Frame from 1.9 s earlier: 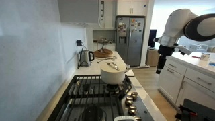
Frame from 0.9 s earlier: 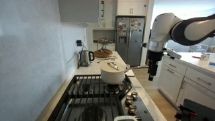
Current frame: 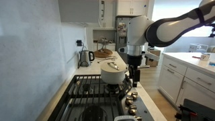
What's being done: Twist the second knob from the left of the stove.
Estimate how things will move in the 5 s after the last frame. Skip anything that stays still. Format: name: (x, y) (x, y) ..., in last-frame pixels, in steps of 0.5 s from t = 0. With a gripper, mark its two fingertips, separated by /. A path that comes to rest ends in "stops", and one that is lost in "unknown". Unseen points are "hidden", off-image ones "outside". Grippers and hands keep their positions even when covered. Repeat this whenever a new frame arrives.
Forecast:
gripper: (131, 79)/(134, 86) (129, 87)/(135, 97) (133, 96)/(141, 108) (139, 105)/(148, 118) (137, 104)/(147, 118) (134, 104)/(143, 119) (133, 109)/outside (133, 112)/outside (134, 115)/outside (134, 116)/outside (135, 117)/outside

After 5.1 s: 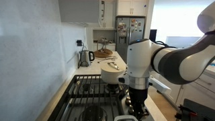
gripper: (136, 117)/outside (136, 116)/(138, 120) (136, 117)/(138, 120) (136, 117)/(138, 120) (135, 117)/(138, 120) (135, 118)/(139, 120) (135, 118)/(139, 119) (135, 118)/(139, 118) (136, 118)/(139, 117) (132, 116)/(143, 115) (121, 103)/(137, 105)

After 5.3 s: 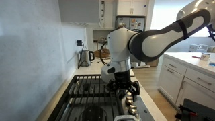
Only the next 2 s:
gripper: (117, 98)/(133, 101) (112, 86)/(127, 92) (112, 78)/(126, 85) (113, 75)/(127, 83) (113, 75)/(127, 83)

